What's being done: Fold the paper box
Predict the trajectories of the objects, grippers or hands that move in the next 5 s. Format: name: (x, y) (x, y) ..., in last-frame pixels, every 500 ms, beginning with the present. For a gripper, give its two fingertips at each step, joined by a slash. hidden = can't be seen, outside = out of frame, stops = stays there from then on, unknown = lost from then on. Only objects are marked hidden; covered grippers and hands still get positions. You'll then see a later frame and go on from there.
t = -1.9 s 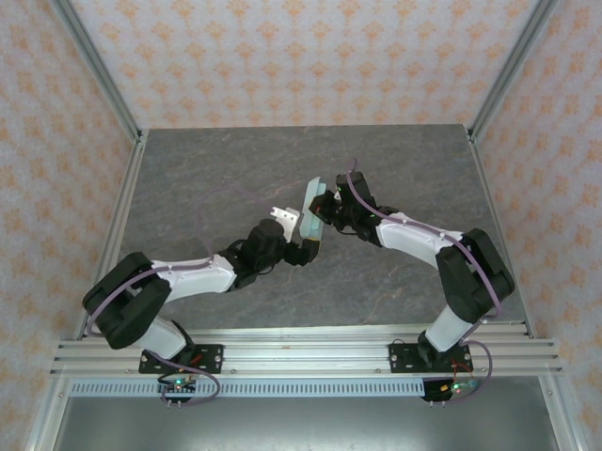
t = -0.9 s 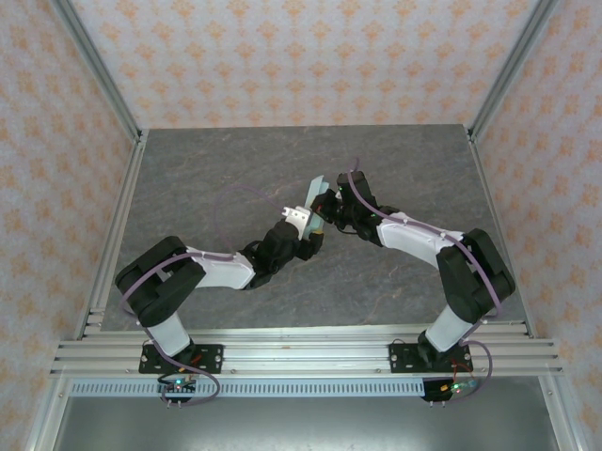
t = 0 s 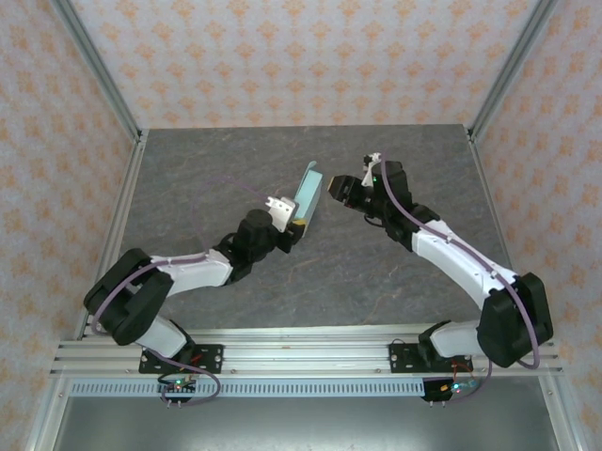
light teal paper box: (307, 201) (313, 208) (317, 217) (318, 222) (318, 223) (318, 220) (316, 213) (320, 212) (321, 215) (323, 219) (324, 220)
robot's right gripper: (332, 184)/(343, 188) (345, 187)/(357, 179) (344, 195)/(352, 184) (345, 202)/(348, 196) (345, 202)/(348, 197) (345, 198)/(347, 195) (342, 192)/(342, 192) (347, 192)/(347, 192) (350, 195)/(350, 195) (352, 202)/(352, 202) (353, 202)/(353, 202)

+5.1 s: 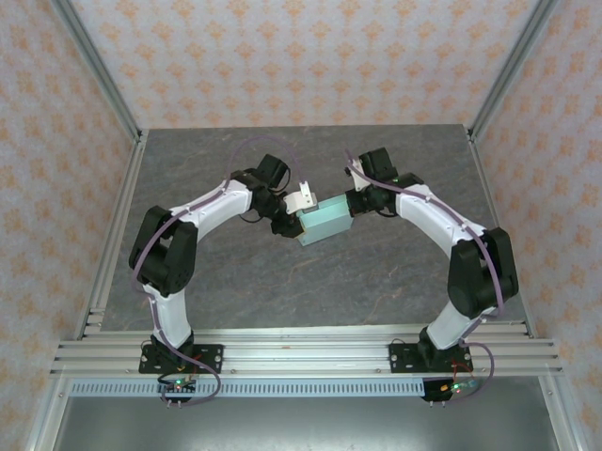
robot's left gripper: (299, 222)/(302, 231) (298, 220)/(301, 231) (290, 209)/(298, 224) (285, 208)/(294, 217) (293, 209)/(297, 212) (296, 207)/(297, 208) (291, 201)/(291, 201) (292, 201)/(292, 201) (293, 203)/(293, 203) (292, 208)/(292, 208) (292, 208)/(292, 208)

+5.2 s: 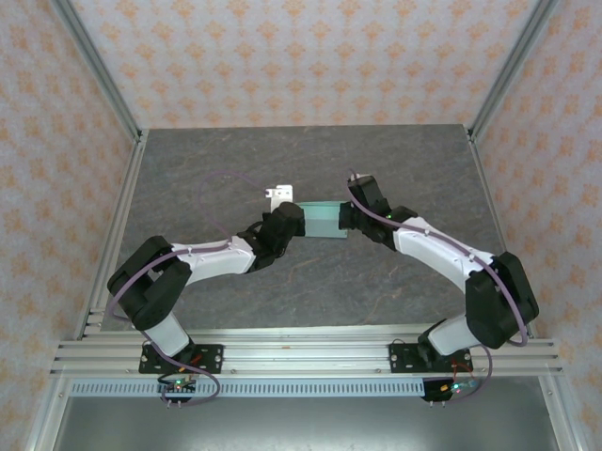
robot's right gripper: (349, 210)/(349, 210) (349, 207)/(349, 207) (349, 209)/(349, 209) (349, 210)/(349, 210) (347, 213)/(350, 213) (343, 218)/(354, 217) (337, 223)/(351, 222) (343, 188)/(358, 192) (335, 203)/(347, 208) (334, 205)/(342, 209) (335, 206)/(341, 209)

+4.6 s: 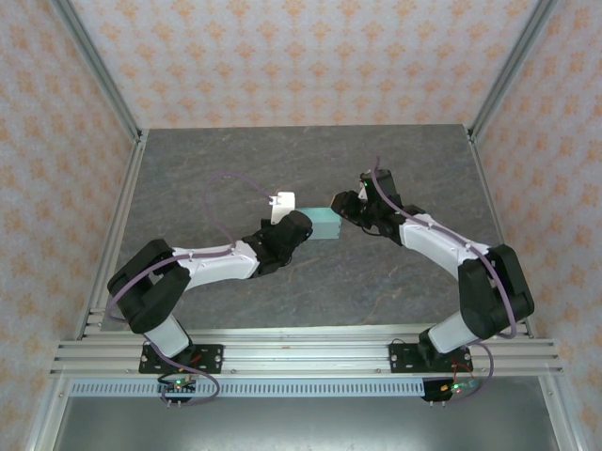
robot's left gripper: (284, 213)/(284, 213) (284, 214)/(284, 214) (277, 217)/(284, 217) (276, 219)/(286, 220) (275, 217)/(292, 218) (265, 207)/(287, 206) (271, 213)/(284, 210) (278, 213)/(285, 211) stops

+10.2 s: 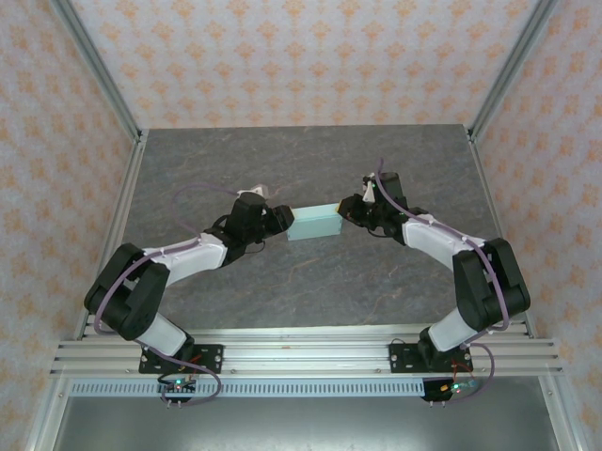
robot's left gripper: (279, 219)/(291, 215) (284, 222)/(290, 219) (288, 219)/(290, 218) (288, 216)/(290, 215) (288, 216)/(290, 215) (287, 217)/(289, 217) (287, 214)/(291, 213) (287, 215)/(290, 214) (286, 214)/(290, 213) (289, 224)/(294, 223) (283, 247)/(291, 246)
robot's right gripper: (340, 211)/(343, 212) (340, 211)/(343, 212) (343, 212)/(346, 213) (342, 208)/(348, 210) (342, 212)/(345, 214) (341, 210)/(343, 211) (341, 206)/(345, 210) (342, 210)/(344, 212) (339, 204)/(343, 206) (341, 215)/(346, 217) (342, 241)/(349, 243)

